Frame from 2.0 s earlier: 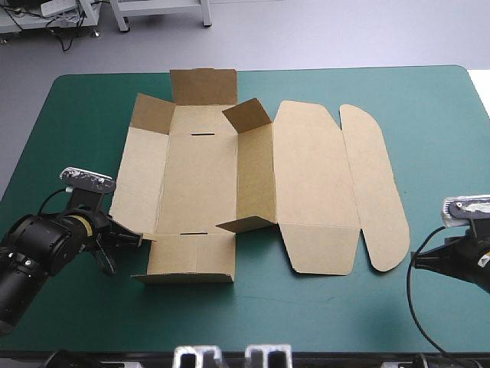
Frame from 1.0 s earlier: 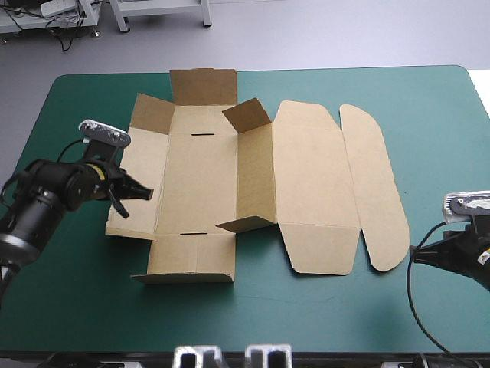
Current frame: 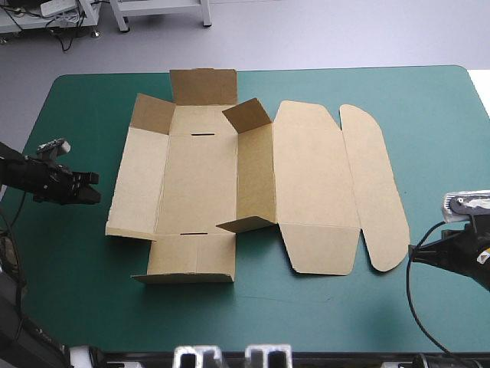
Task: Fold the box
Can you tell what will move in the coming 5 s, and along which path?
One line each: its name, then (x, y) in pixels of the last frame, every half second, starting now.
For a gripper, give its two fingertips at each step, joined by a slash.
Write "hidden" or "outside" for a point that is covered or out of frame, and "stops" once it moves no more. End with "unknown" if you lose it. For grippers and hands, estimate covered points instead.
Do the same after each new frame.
brown cardboard box: (253, 181) (253, 181) (253, 181) (257, 178) (257, 183) (244, 210) (250, 219) (258, 221) (254, 220) (252, 219) (245, 219)
left gripper: (99, 179)/(100, 199) (123, 183)/(125, 188) (135, 188)/(133, 192) (147, 179)/(142, 183) (163, 149)/(160, 153) (191, 122)/(189, 127) (214, 111)/(213, 115) (222, 119)/(221, 122) (218, 122)/(218, 126) stops
right gripper: (443, 236)/(446, 236) (441, 235)/(445, 235) (440, 232)/(444, 232) (439, 230)/(443, 230) (438, 227)/(442, 227) (433, 219)/(436, 219) (426, 188)/(430, 188) (407, 117)/(410, 118) (370, 82)/(373, 85) (340, 97)/(343, 100) (323, 108)/(326, 110)

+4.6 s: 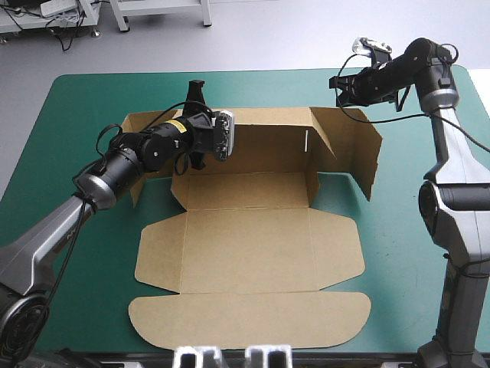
brown cardboard box: (252, 219) (245, 219) (240, 222) (240, 223) (240, 224) (243, 225) (254, 227) (267, 230) (291, 245) (293, 241) (308, 242)
left gripper: (217, 123)/(216, 127) (216, 122)/(215, 126) (216, 123)/(215, 127) (216, 125)/(215, 129) (216, 127)/(216, 131) (220, 130)/(220, 134) (232, 133)/(231, 137) (244, 136)/(244, 143) (261, 135)/(258, 174) (159, 112)/(178, 146) (84, 141)/(87, 146)
right gripper: (337, 100)/(340, 103) (322, 110)/(325, 112) (321, 146)/(323, 150) (311, 161)/(313, 174) (304, 176)/(312, 186) (302, 184)/(320, 180) (313, 169)/(326, 167) (324, 155)/(331, 154) (322, 150)/(330, 149) (330, 147)/(338, 145) (346, 147)/(354, 145)

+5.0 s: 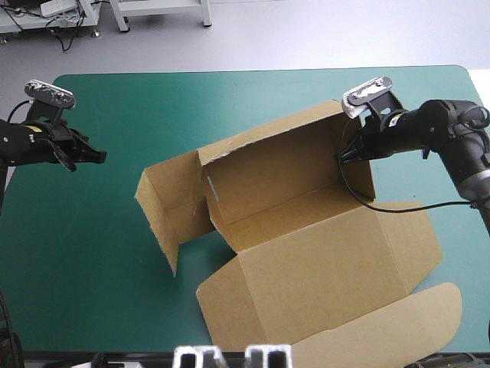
brown cardboard box: (308, 241) (308, 244) (305, 243) (303, 242) (303, 242) (302, 243) (296, 192) (298, 160) (290, 159) (304, 164) (299, 162)
left gripper: (84, 140)/(87, 146) (87, 144)/(89, 148) (88, 147)/(91, 150) (89, 147)/(91, 151) (89, 147)/(91, 151) (89, 147)/(91, 151) (83, 139)/(85, 143) (92, 130)/(94, 134) (159, 123)/(160, 127) (204, 115)/(204, 118) (209, 116)/(206, 115)
right gripper: (347, 147)/(354, 145) (340, 148)/(347, 146) (329, 147)/(339, 143) (327, 121)/(348, 115) (330, 156)/(356, 148) (335, 169)/(347, 165) (343, 117)/(349, 114) (371, 88)/(378, 86) (367, 87)/(374, 84) (365, 91)/(372, 89) (355, 92)/(362, 90)

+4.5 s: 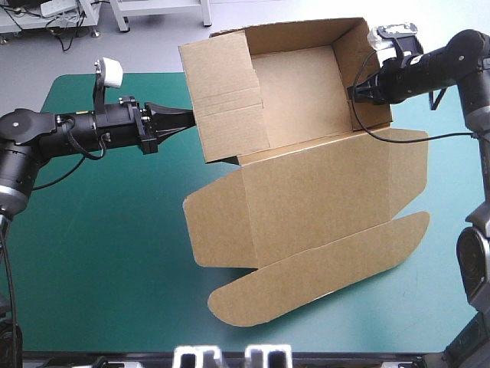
brown cardboard box: (305, 164) (298, 162) (292, 160) (282, 164) (269, 172) (258, 178) (261, 192) (265, 204) (266, 209) stops
left gripper: (206, 114)/(206, 118) (209, 116)/(206, 115) (213, 117)/(205, 111) (211, 115)/(201, 111) (204, 111)/(192, 112) (190, 111)/(183, 113) (196, 124)/(189, 125) (204, 134)/(198, 134) (207, 129)/(198, 129) (205, 116)/(191, 115) (189, 112)/(173, 109)
right gripper: (365, 91)/(372, 89) (355, 92)/(362, 90) (344, 93)/(351, 90) (329, 97)/(336, 95) (314, 104)/(321, 102) (310, 112)/(316, 110) (316, 132)/(323, 131) (319, 144)/(326, 144) (315, 134)/(327, 132) (308, 112)/(329, 110) (303, 100)/(331, 96)

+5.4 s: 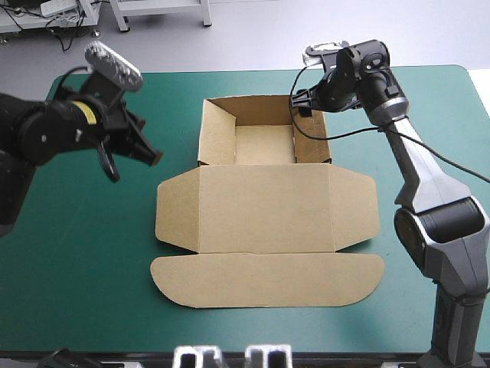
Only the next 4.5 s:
brown cardboard box: (266, 209) (265, 210) (328, 184) (414, 172) (429, 181) stops
left gripper: (145, 133)/(129, 125) (118, 215)/(114, 212) (111, 213)/(107, 211) (111, 213)/(107, 211) (111, 213)/(107, 211) (111, 213)/(107, 210) (112, 213)/(108, 211) (115, 218)/(111, 216) (118, 224)/(114, 222) (120, 227)/(116, 225)
right gripper: (304, 114)/(333, 110) (313, 139)/(320, 138) (386, 118)/(393, 118) outside outside outside outside outside outside (400, 229)/(407, 228)

